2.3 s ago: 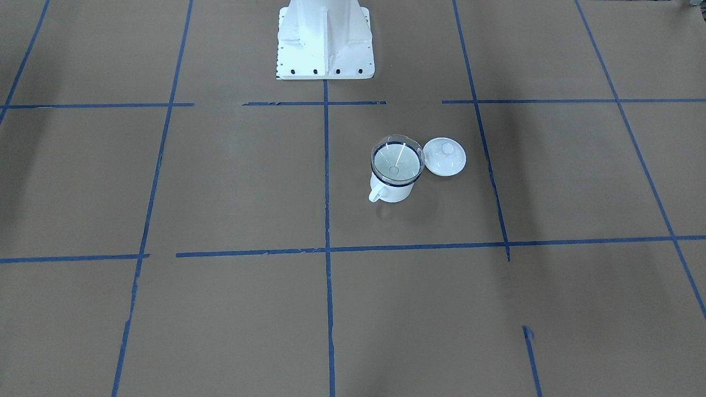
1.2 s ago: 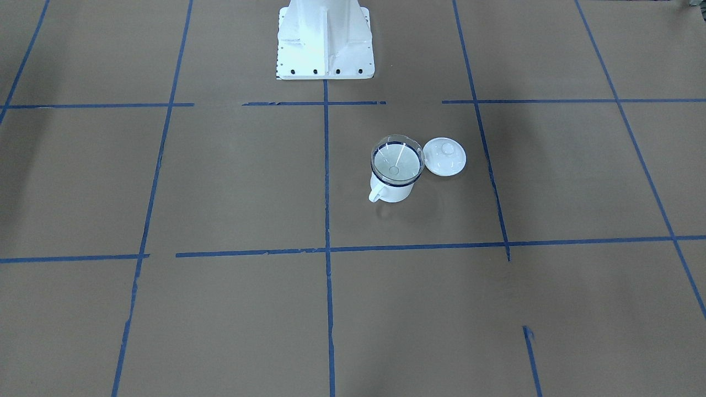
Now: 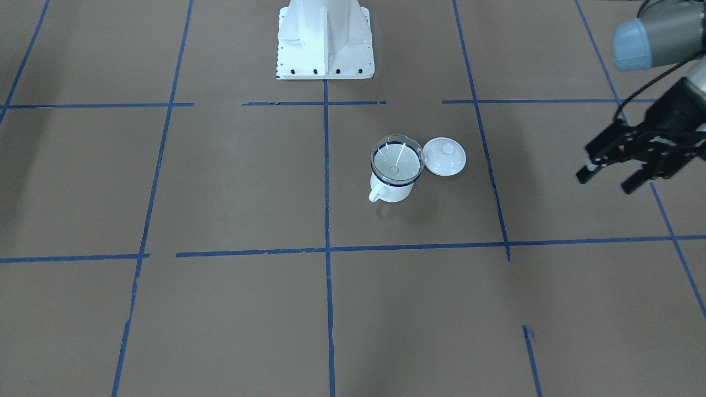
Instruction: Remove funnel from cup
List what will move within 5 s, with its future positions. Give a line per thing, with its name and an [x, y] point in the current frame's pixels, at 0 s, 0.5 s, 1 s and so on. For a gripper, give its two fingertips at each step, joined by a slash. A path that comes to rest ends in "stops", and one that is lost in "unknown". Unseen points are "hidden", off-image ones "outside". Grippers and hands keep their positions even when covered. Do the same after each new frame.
clear plastic funnel: [397, 162] [397, 162] [397, 162] [397, 162] [397, 162] [397, 162] [399, 163] [401, 164] [417, 182] [437, 206] [457, 231]
robot's left gripper: [631, 191]/[587, 181] [463, 172]/[423, 176] [404, 152]/[366, 164] [403, 158]/[366, 171] [397, 165]/[360, 177] [394, 169]/[358, 178] [386, 171]/[363, 177] [378, 170]/[377, 171] [386, 144]/[385, 144] [410, 151]/[409, 152] [451, 237]/[450, 238]

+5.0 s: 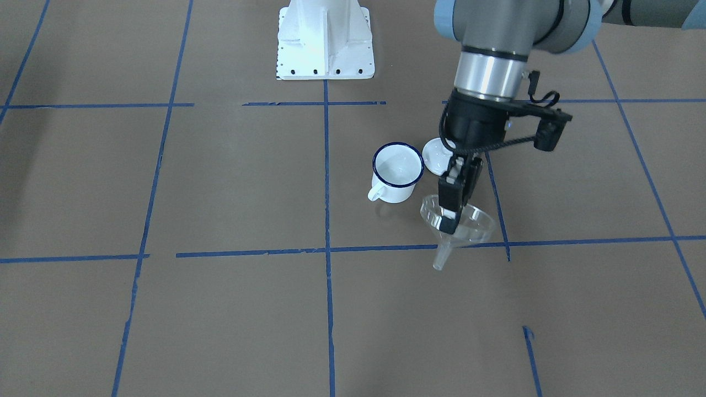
clear plastic funnel: [456, 228] [476, 278] [490, 317] [484, 314] stops
robot's left gripper: [448, 231]/[447, 232] [496, 318]/[497, 319] [497, 323]/[497, 324] [489, 319]/[490, 321] [482, 306]/[480, 318] [492, 223]/[462, 232] [503, 153]/[464, 154] [476, 127]/[439, 128] [469, 129]/[433, 130] [467, 137]/[432, 139] [462, 143]/[429, 145]

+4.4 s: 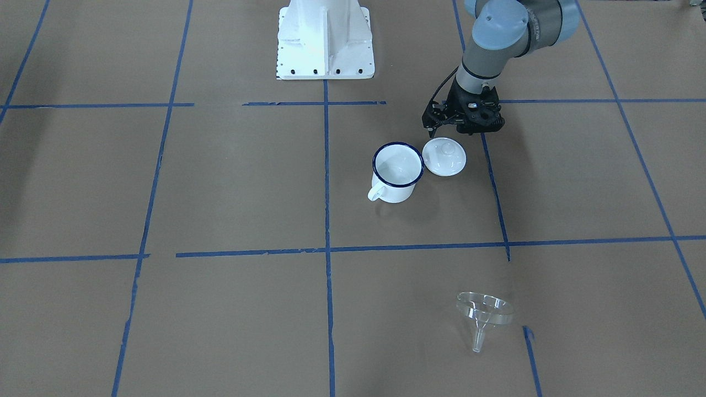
robot's left gripper: [468, 134]/[433, 136] [463, 142]/[429, 144] [463, 148]/[432, 150] [463, 150]/[433, 152] [463, 155]/[433, 158] [463, 156]/[433, 158] [458, 156]/[440, 158] [455, 154]/[442, 155] [461, 148]/[448, 149] [466, 150]/[451, 153] [428, 148]/[413, 151]

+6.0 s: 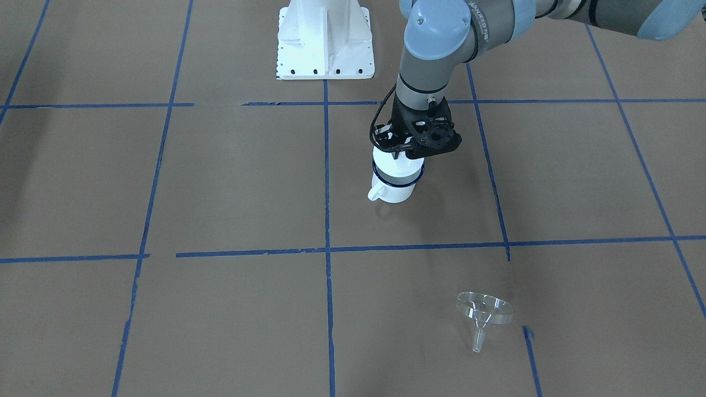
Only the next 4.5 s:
robot's left gripper: [411, 154]/[397, 157] [409, 154]/[395, 156] [409, 159]/[395, 162] [410, 160]/[396, 163] [431, 159]/[393, 165] [512, 173]/[463, 174] outside/[697, 171] outside outside outside

